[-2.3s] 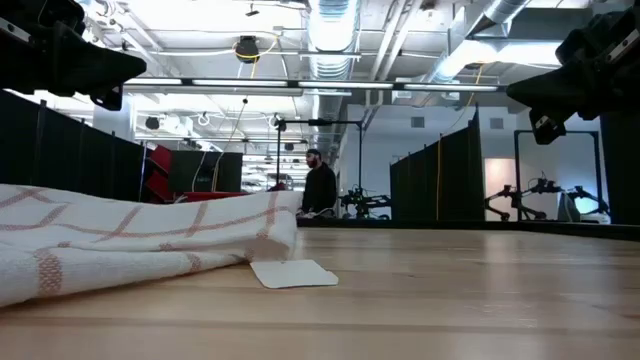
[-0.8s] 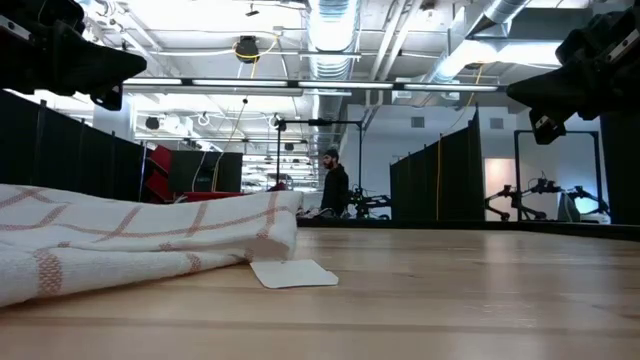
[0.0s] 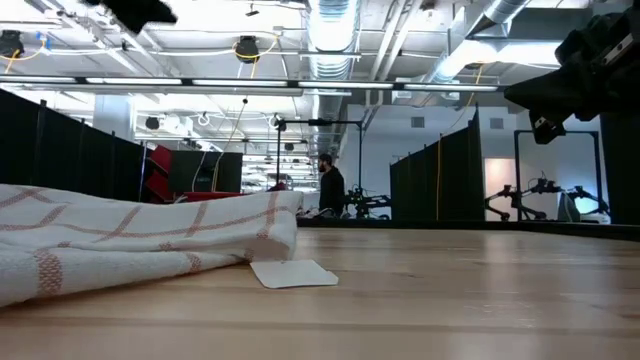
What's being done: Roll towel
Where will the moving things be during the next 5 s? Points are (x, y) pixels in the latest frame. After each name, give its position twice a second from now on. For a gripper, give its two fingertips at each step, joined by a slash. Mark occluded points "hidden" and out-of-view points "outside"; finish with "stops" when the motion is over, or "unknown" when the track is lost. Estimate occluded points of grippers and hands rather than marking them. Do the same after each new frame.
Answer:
white towel with red checks: (140, 238) (140, 238) (140, 238) (139, 235) (137, 229) (135, 223) (140, 228) (147, 236) (154, 244) stops
left gripper: (177, 19)/(138, 32) outside outside outside outside (17, 122)/(27, 116) (17, 143)/(27, 138) (17, 170)/(28, 166) (17, 197)/(28, 194) (12, 198)/(23, 195) (7, 192)/(18, 188)
right gripper: (503, 92)/(505, 97) (501, 91)/(503, 96) (499, 94)/(501, 99) (498, 96)/(500, 101) (498, 95)/(500, 100) (498, 95)/(500, 100) (498, 96)/(500, 101) (497, 97)/(499, 102) (497, 98)/(499, 103) (496, 102)/(498, 107) (495, 106)/(498, 111)

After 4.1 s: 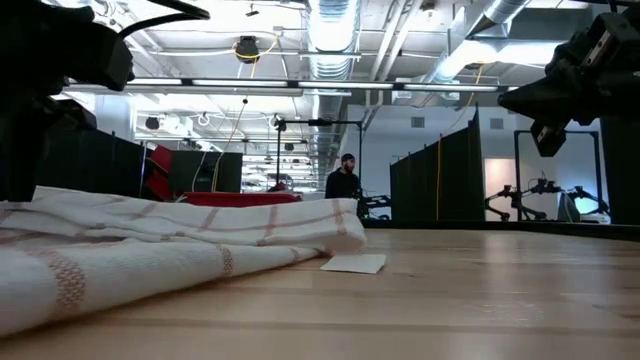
white towel with red checks: (155, 246) (155, 246) (155, 245) (154, 232) (164, 222) (214, 186) (347, 130) (347, 219) (355, 227) stops
left gripper: (17, 202)/(28, 200) (11, 197)/(22, 193) (5, 191)/(16, 187) (37, 155)/(49, 151) (89, 140)/(102, 136) (189, 87)/(211, 84) (322, 55)/(339, 45) (307, 177)/(312, 169) (296, 180)/(303, 169) (279, 187)/(284, 181) (272, 190)/(277, 186)
right gripper: (497, 98)/(499, 103) (496, 103)/(498, 108) (495, 107)/(497, 112) (495, 109)/(497, 114) (495, 109)/(497, 114) (495, 107)/(497, 112) (494, 106)/(496, 111) (497, 117)/(500, 123) (503, 149)/(509, 156) (505, 202)/(516, 210) (510, 235)/(520, 241)

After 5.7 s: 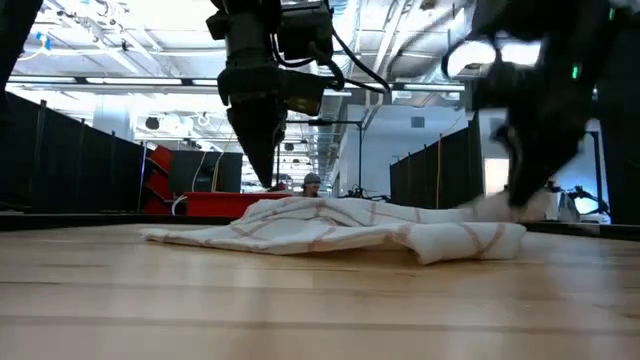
white towel with red checks: (360, 227) (378, 208) (379, 210) (368, 226) (363, 228) (359, 229) (354, 229) (346, 229) (339, 230) stops
left gripper: (266, 188)/(271, 184) (278, 185)/(284, 181) (284, 174)/(290, 169) (296, 156)/(302, 149) (289, 167)/(296, 159) (236, 209)/(244, 202) (198, 240)/(207, 232) (222, 222)/(231, 214) (247, 204)/(256, 196) (252, 202)/(261, 193) (252, 203)/(261, 194)
right gripper: (511, 205)/(520, 208) (463, 137)/(470, 142) (443, 138)/(449, 143) (440, 162)/(446, 167) (439, 150)/(444, 158) (448, 192)/(458, 197) (449, 223)/(462, 226) (415, 211)/(427, 216) (382, 198)/(393, 206) (383, 206)/(393, 212) (394, 219)/(402, 223)

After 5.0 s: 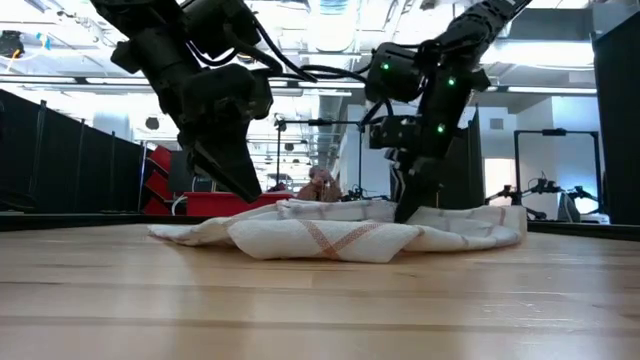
white towel with red checks: (338, 230) (350, 220) (363, 209) (359, 212) (339, 224) (327, 228) (291, 238) (295, 238) (314, 237) (345, 238) (352, 239)
left gripper: (252, 203)/(261, 194) (276, 190)/(286, 180) (300, 177)/(311, 166) (295, 223)/(312, 215) (249, 235)/(278, 229) (236, 240)/(257, 238) (153, 230)/(171, 229) (134, 227)/(150, 226) (167, 227)/(179, 225) (194, 227)/(204, 224) (215, 200)/(222, 194)
right gripper: (394, 219)/(402, 223) (384, 195)/(390, 199) (373, 172)/(378, 176) (374, 169)/(379, 174) (378, 171)/(383, 175) (397, 175)/(402, 178) (424, 179)/(433, 183) (442, 211)/(456, 214) (462, 227)/(476, 229) (483, 241)/(499, 242) (407, 168)/(420, 172)

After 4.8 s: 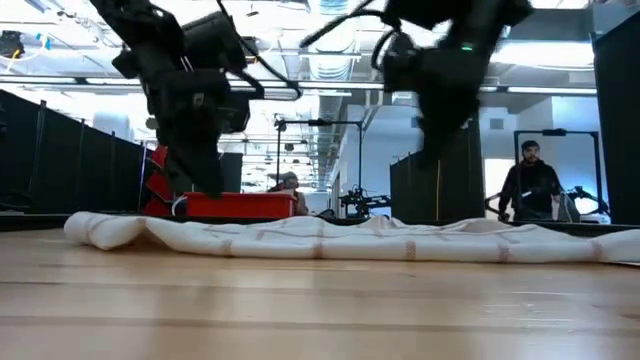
white towel with red checks: (352, 239) (352, 239) (352, 239) (352, 239) (352, 239) (352, 239) (352, 239) (357, 239) (364, 238) (362, 238) (369, 230)
left gripper: (214, 200)/(221, 194) (216, 201)/(223, 195) (220, 199)/(227, 193) (215, 201)/(221, 196) (212, 202)/(218, 197) (212, 202)/(218, 197) (211, 203)/(217, 198) (211, 203)/(217, 198) (207, 209)/(214, 205) (201, 223)/(209, 218) (202, 228)/(212, 224)
right gripper: (419, 166)/(430, 170) (389, 172)/(404, 176) (378, 203)/(396, 203) (374, 217)/(394, 217) (376, 226)/(391, 225) (377, 226)/(386, 226) (373, 227)/(388, 227) (379, 229)/(395, 228) (382, 229)/(389, 229) (379, 229)/(385, 229) (392, 205)/(400, 203)

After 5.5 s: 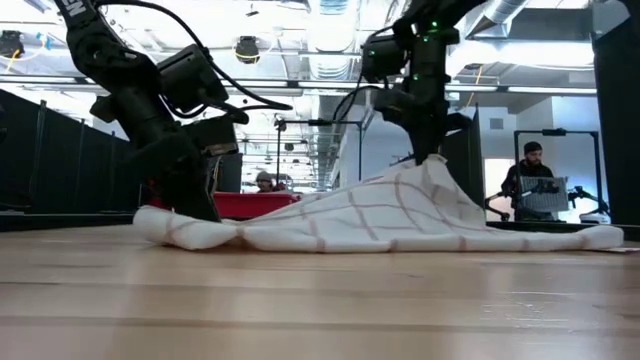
white towel with red checks: (380, 217) (388, 217) (390, 221) (385, 227) (370, 226) (385, 235) (385, 235) (385, 235) (386, 235) (373, 236) (365, 236)
left gripper: (209, 227)/(220, 224) (207, 226)/(218, 223) (204, 226)/(215, 223) (200, 226)/(210, 223) (181, 226)/(191, 223) (181, 226)/(191, 223) (176, 195)/(185, 190) (108, 226)/(132, 216) (131, 235)/(139, 220) (92, 229)/(115, 217) (68, 226)/(100, 215)
right gripper: (418, 164)/(428, 160) (434, 160)/(445, 158) (451, 155)/(461, 156) (472, 156)/(481, 157) (472, 233)/(480, 233) (514, 240)/(525, 240) (458, 215)/(468, 212) (451, 228)/(458, 232) stops

